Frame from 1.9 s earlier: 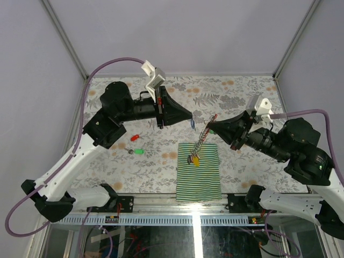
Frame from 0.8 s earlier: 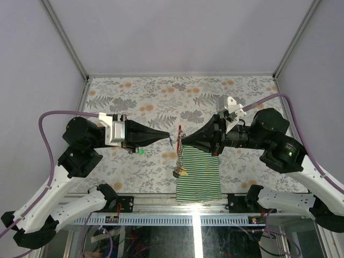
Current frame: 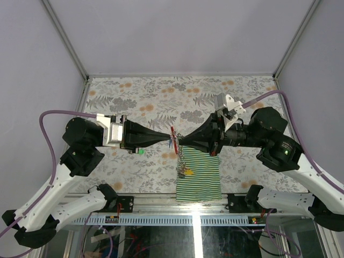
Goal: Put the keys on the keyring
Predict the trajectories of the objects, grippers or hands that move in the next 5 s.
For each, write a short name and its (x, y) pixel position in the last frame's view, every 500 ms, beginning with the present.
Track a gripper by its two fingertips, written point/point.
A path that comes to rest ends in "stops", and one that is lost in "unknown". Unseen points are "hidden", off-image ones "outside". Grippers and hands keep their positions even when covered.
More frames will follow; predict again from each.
robot's left gripper: (171, 137)/(171, 137) (171, 139)/(171, 139) (171, 141)/(171, 141) (169, 143)/(169, 143) (170, 144)/(170, 144) (168, 143)/(168, 143) (170, 141)/(170, 141) (170, 141)/(170, 141) (171, 143)/(171, 143) stops

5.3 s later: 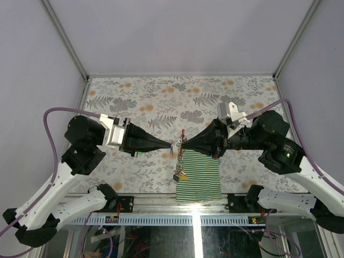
key with blue tag: (171, 149) (173, 150) (174, 150) (175, 150) (175, 150) (175, 150) (176, 150) (176, 150) (175, 151) (173, 168) (170, 194)
red keyring holder with metal rings and keys: (181, 155) (181, 157) (181, 159) (179, 158) (179, 157) (179, 158) (181, 157) (182, 156) (181, 156) (182, 154) (187, 153)
robot's left gripper: (171, 145)/(171, 145) (172, 144)/(172, 144) (174, 146)/(174, 146) (174, 147)/(174, 147) (175, 147)/(175, 147) (175, 148)/(175, 148) (174, 148)/(174, 148) (175, 148)/(175, 148) (175, 148)/(175, 148) (174, 147)/(173, 149) (173, 136)/(173, 139)
robot's right gripper: (182, 144)/(182, 144) (182, 149)/(182, 149) (181, 147)/(181, 147) (181, 147)/(181, 147) (180, 147)/(180, 147) (180, 147)/(180, 147) (181, 145)/(181, 145) (183, 143)/(183, 143) (183, 142)/(183, 142) (183, 139)/(183, 139) (191, 135)/(191, 135)

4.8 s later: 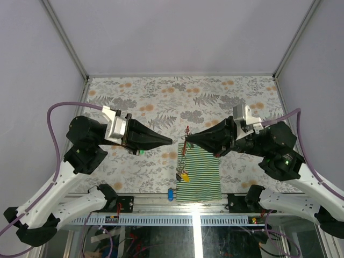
red keyring holder with metal rings and keys: (184, 154) (194, 150) (185, 155) (182, 154) (185, 151) (184, 153) (181, 153) (183, 143) (182, 151) (182, 155) (186, 153)
robot's left gripper: (173, 141)/(173, 141) (173, 135)/(173, 140) (176, 137)/(176, 144) (180, 136)/(179, 144) (184, 141)/(184, 145) (185, 143)/(185, 143) (181, 139)/(181, 139) (181, 139)/(181, 139) (181, 141)/(181, 141) (181, 142)/(181, 142) (176, 137)/(178, 147)
robot's right gripper: (186, 137)/(186, 137) (192, 142)/(192, 142) (188, 140)/(188, 140) (185, 140)/(185, 140) (185, 141)/(185, 141) (186, 144)/(186, 141) (194, 145)/(196, 137) (185, 144)/(187, 137) (182, 143)/(183, 138) (181, 141)/(181, 141) (186, 142)/(186, 142)

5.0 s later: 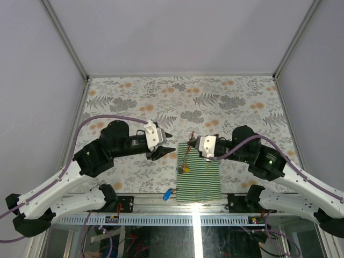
key with blue tag: (169, 194) (169, 194) (169, 194) (169, 194) (169, 194) (168, 192) (168, 186) (163, 180) (162, 178) stops
red keyring holder with metal rings and keys: (187, 153) (192, 155) (198, 157) (204, 159) (204, 159) (204, 159) (204, 160) (204, 160) (205, 161) stops
robot's left gripper: (174, 138)/(176, 149) (173, 151)/(177, 153) (166, 185)/(174, 188) (165, 188)/(174, 192) (168, 189)/(174, 191) (170, 187)/(174, 188) (169, 177)/(171, 177) (157, 169)/(165, 170) (160, 172)/(168, 171) (162, 171)/(170, 170) (162, 171)/(167, 170)
robot's right gripper: (188, 142)/(188, 142) (202, 144)/(202, 144) (204, 146)/(204, 146) (205, 147)/(205, 147) (205, 147)/(205, 147) (205, 147)/(205, 147) (204, 148)/(204, 148) (205, 146)/(205, 146) (209, 147)/(209, 147) (210, 148)/(210, 148) (209, 150)/(209, 150)

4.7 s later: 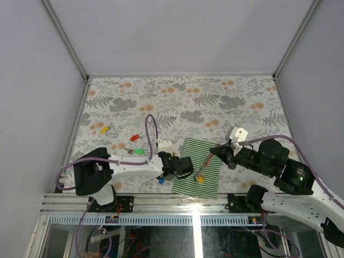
key with blue tag: (162, 178) (162, 178) (162, 178) (161, 178) (162, 175) (176, 162) (173, 150) (171, 143) (171, 145) (175, 148) (175, 148)
red keyring holder with metal rings and keys: (206, 163) (206, 163) (205, 163) (205, 163) (206, 163) (207, 161) (194, 161) (183, 161) stops
robot's left gripper: (162, 171)/(168, 170) (160, 171)/(165, 171) (159, 171)/(162, 171) (161, 171)/(161, 170) (162, 168)/(162, 168) (178, 159)/(178, 159) (177, 148)/(177, 148) (169, 139)/(169, 139) (172, 143)/(172, 143) (173, 145)/(173, 145) (175, 144)/(175, 144)
robot's right gripper: (210, 149)/(210, 149) (209, 151)/(209, 151) (209, 151)/(209, 151) (209, 151)/(209, 151) (210, 150)/(210, 150) (211, 150)/(211, 150) (197, 148)/(197, 148) (189, 141)/(189, 141) (183, 146)/(183, 146) stops

